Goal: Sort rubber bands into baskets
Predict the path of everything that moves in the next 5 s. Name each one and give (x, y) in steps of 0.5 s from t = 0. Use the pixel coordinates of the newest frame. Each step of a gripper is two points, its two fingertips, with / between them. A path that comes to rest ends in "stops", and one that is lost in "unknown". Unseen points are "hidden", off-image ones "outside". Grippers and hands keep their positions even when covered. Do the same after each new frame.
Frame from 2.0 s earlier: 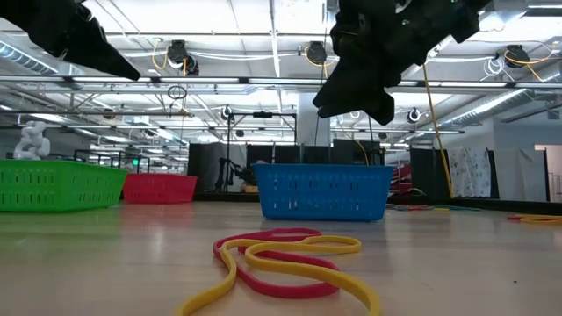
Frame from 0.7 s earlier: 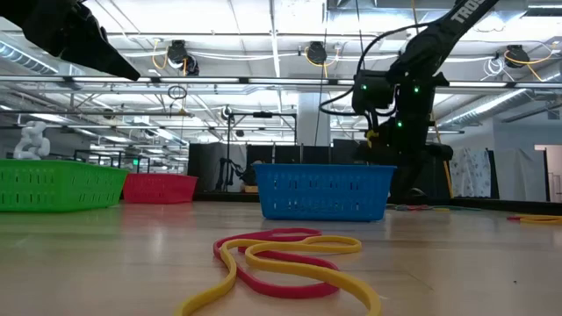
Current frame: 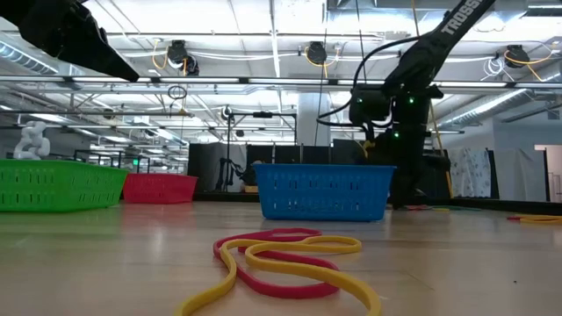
teal rubber band: (395, 208) (387, 159) (355, 72) (323, 83) (309, 110) (307, 141) hidden hidden hidden hidden hidden
robot's left gripper: (139, 77)/(137, 78) (139, 77)/(137, 78) (139, 77)/(138, 77) (162, 30)/(147, 19) (191, 64)/(185, 63) (158, 25)/(146, 5) (155, 30)/(141, 11) (154, 36)/(140, 17) (154, 46)/(141, 31) (155, 51)/(144, 38) (155, 52)/(144, 39)
robot's right gripper: (402, 209)/(402, 209) (387, 148)/(387, 148) (350, 34)/(350, 34) (330, 73)/(330, 73) (325, 127)/(325, 127) (313, 136)/(313, 136) (311, 134)/(316, 136) (269, 89)/(275, 94) (148, 62)/(156, 74) outside outside

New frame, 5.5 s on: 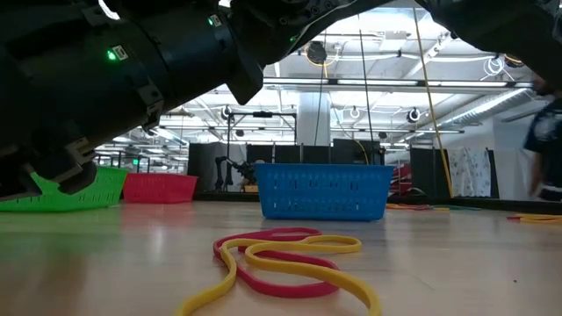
teal rubber band: hidden hidden hidden hidden (74, 35) (233, 58) (310, 115) (325, 138) (331, 151) (338, 163) hidden
yellow rubber band: hidden hidden hidden (4, 145) (46, 205) (56, 220) stops
robot's left gripper: (155, 52)/(144, 39) (155, 52)/(144, 39) (155, 53)/(144, 40) (154, 57)/(143, 45) (154, 58)/(143, 46) (154, 58)/(143, 46) (154, 58)/(142, 45) (153, 58)/(140, 45) (147, 68)/(133, 53) (147, 72)/(134, 56) (147, 73)/(134, 58)
robot's right gripper: outside outside outside outside outside (251, 16)/(251, 16) (319, 80)/(319, 80) (315, 92)/(315, 92) (317, 121)/(317, 121) (333, 147)/(333, 147) (320, 139)/(321, 146)

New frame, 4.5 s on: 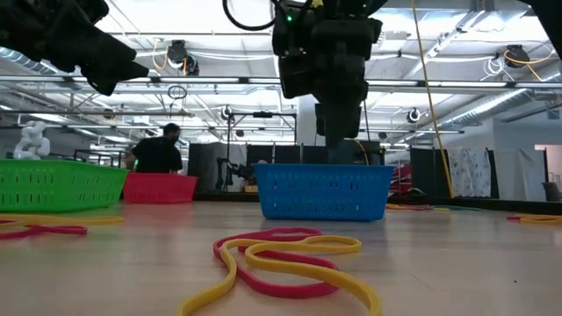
teal rubber band: hidden hidden hidden hidden hidden hidden hidden (310, 139) (293, 95) (302, 97) (330, 139)
robot's left gripper: (147, 72)/(134, 56) (147, 73)/(134, 58) (149, 74)/(137, 60) (158, 46)/(147, 35) (158, 46)/(146, 36) (158, 46)/(146, 36) (158, 46)/(146, 37) (158, 46)/(146, 36) (158, 47)/(146, 36) (158, 44)/(147, 30) (159, 39)/(148, 25)
robot's right gripper: (333, 147)/(333, 147) (320, 139)/(321, 146) (274, 142)/(276, 146) (300, 175)/(303, 177) (299, 199)/(302, 200) (306, 212)/(309, 212) (302, 179)/(302, 179) (299, 105)/(299, 105) (294, 48)/(294, 48) (308, 35)/(308, 35) (328, 113)/(328, 113)

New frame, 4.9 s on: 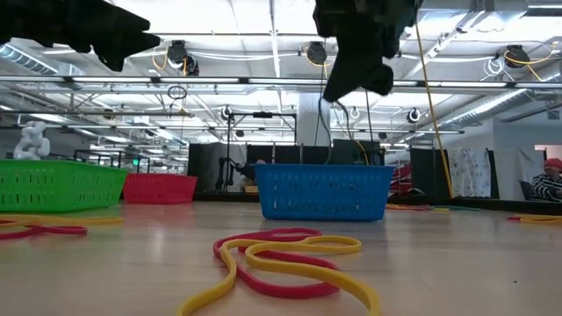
teal rubber band: (334, 137) (314, 145) hidden hidden hidden hidden hidden hidden hidden hidden hidden
teal rubber band: (457, 208) (457, 208) (457, 208) (457, 208) (457, 208) (444, 193) (411, 155) (378, 118) (354, 116) (334, 138) (315, 161)
robot's right gripper: (327, 101)/(327, 101) (309, 110)/(310, 111) (334, 124)/(338, 130) (411, 161)/(414, 160) (448, 192)/(450, 190) (459, 216)/(460, 214) (432, 178)/(433, 178) (389, 115)/(389, 115) (328, 63)/(328, 63) (305, 113)/(305, 113) (308, 160)/(308, 160)

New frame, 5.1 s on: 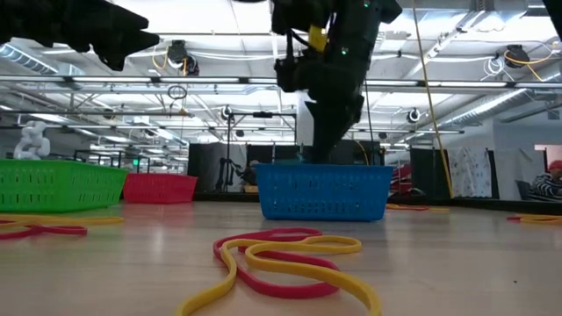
red rubber band: (37, 230) (37, 230) (37, 230) (37, 230) (37, 230) (36, 230) (35, 231) (55, 177) (80, 109) (93, 71) (68, 112)
yellow rubber band: (56, 220) (56, 220) (56, 220) (56, 220) (56, 220) (56, 220) (56, 220) (55, 204) (58, 208) (63, 226) (63, 226)
robot's left gripper: (158, 38)/(147, 23) (158, 38)/(147, 23) (144, 45)/(122, 20) (144, 51)/(124, 11) (88, 156)/(59, 122) (82, 221)/(42, 226) (58, 235)/(23, 241) (78, 162)/(77, 162) outside (117, 45)/(117, 45) (82, 94)/(82, 94)
robot's right gripper: (317, 162)/(317, 162) (327, 163)/(327, 163) (337, 155)/(337, 157) (316, 79)/(311, 81) outside outside outside outside outside outside (290, 28)/(290, 32)

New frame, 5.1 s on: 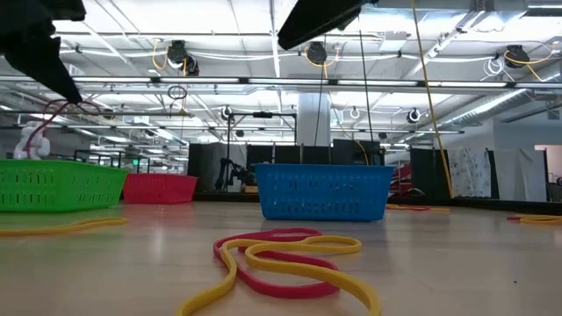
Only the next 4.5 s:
robot's left gripper: (80, 101)/(80, 101) (79, 108)/(79, 108) (78, 112)/(78, 113) (108, 83)/(103, 78) outside outside outside outside outside outside
robot's right gripper: (285, 43)/(284, 47) (288, 30)/(284, 41) (294, 36)/(290, 47) (352, 77)/(348, 84) (552, 109)/(543, 110) outside outside outside outside (503, 0)/(503, 1)

